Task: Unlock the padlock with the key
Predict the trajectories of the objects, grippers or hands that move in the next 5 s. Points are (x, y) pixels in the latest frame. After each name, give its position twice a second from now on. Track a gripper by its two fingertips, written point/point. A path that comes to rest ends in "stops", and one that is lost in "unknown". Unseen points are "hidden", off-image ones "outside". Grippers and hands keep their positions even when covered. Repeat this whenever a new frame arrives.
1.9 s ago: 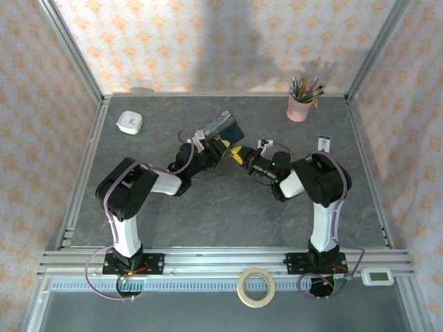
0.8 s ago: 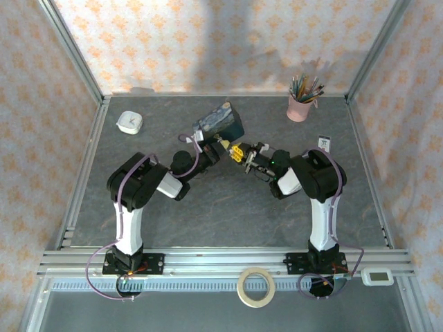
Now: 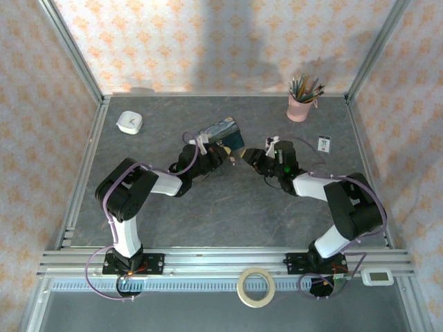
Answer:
small black padlock: (224, 149) (224, 149) (224, 148) (223, 150) (223, 149) (220, 151) (220, 155) (222, 158) (221, 159) (218, 160) hidden
small silver keys: (233, 160) (232, 159) (231, 158) (231, 160) (230, 158) (228, 160) (227, 165) (227, 170) (224, 173) (222, 172) hidden
robot's left gripper: (228, 151)/(229, 151) (229, 150)/(230, 149) (230, 150)/(230, 150) (230, 148)/(230, 148) (229, 149)/(229, 149) (224, 152)/(224, 152) (223, 155)/(223, 155) (225, 163)/(225, 163) (209, 159)/(222, 153) (190, 153)/(200, 143) (186, 153)/(196, 144)
robot's right gripper: (242, 154)/(247, 159) (234, 158)/(236, 161) (233, 159)/(234, 160) (233, 157)/(233, 157) (233, 156)/(233, 156) (230, 157)/(229, 160) (237, 154)/(237, 161) (250, 154)/(258, 158) (243, 158)/(252, 160) (215, 167)/(225, 164) (221, 168)/(229, 164)

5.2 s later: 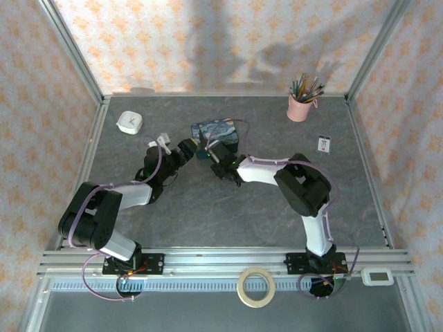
small black padlock: hidden hidden hidden hidden (211, 158) (208, 155) (207, 153) (206, 153) (204, 152) (200, 153) (194, 154)
small silver keys: hidden (224, 173) (223, 172) (222, 169) (219, 168) (214, 166) (211, 164) (210, 164) (211, 162) (208, 160) (204, 160)
robot's left gripper: (185, 151)/(194, 142) (186, 140)/(194, 131) (191, 139)/(201, 132) (196, 136)/(204, 132) (196, 135)/(203, 132) (181, 135)/(193, 128) (193, 152)/(196, 148) (199, 148)/(200, 145) (202, 143)/(202, 143) (199, 147)/(199, 147) (196, 147)/(196, 147)
robot's right gripper: (222, 164)/(225, 162) (222, 161)/(222, 161) (223, 163)/(223, 163) (217, 160)/(217, 160) (212, 161)/(212, 161) (207, 153)/(207, 153) (206, 154)/(206, 154) (204, 154)/(204, 154) (203, 159)/(210, 152) (216, 136)/(229, 137) (222, 136)/(234, 142)

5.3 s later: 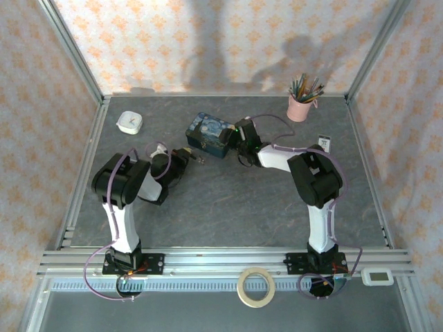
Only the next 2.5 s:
small black padlock: (191, 156) (188, 168) (185, 181) stops
small silver keys: (201, 160) (193, 175) (186, 189) (183, 191) stops
robot's left gripper: (189, 150)/(189, 150) (181, 156)/(181, 156) (176, 178)/(181, 174) (144, 149)/(164, 139) (122, 162)/(145, 154) (122, 159)/(146, 152)
robot's right gripper: (223, 136)/(235, 141) (230, 128)/(248, 132) (265, 135)/(285, 139) (290, 136)/(312, 141) (298, 150)/(321, 155) (301, 151)/(324, 157)

